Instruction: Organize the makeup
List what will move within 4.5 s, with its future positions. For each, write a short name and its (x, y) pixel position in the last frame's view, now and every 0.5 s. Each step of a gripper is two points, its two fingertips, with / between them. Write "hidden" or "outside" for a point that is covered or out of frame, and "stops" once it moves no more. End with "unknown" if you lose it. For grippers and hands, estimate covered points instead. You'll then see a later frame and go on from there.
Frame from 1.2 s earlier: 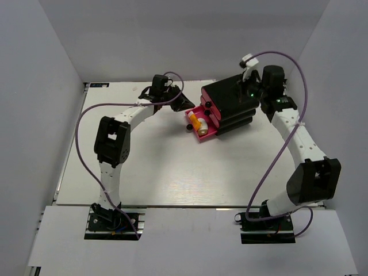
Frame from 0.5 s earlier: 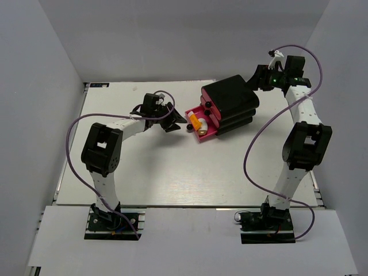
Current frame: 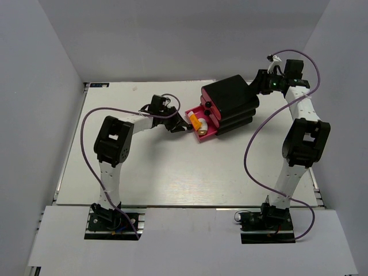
pink drawer with black knob: (205, 121) (211, 119) (222, 116) stops
robot's left gripper: (185, 129)/(189, 126) (193, 125)/(197, 121) (203, 121)/(207, 117) (198, 125)/(205, 118) (177, 121)/(185, 112) (193, 121)/(193, 121) (200, 119)/(200, 119) (204, 116)/(204, 116) (197, 123)/(201, 117) (181, 125)/(189, 117)
robot's right gripper: (245, 89)/(251, 89) (246, 90)/(251, 89) (246, 91)/(250, 90) (241, 94)/(251, 93) (257, 89)/(270, 88) (255, 95)/(263, 94) (255, 94)/(262, 93) (255, 94)/(262, 93) (253, 95)/(263, 94) (257, 94)/(270, 93)

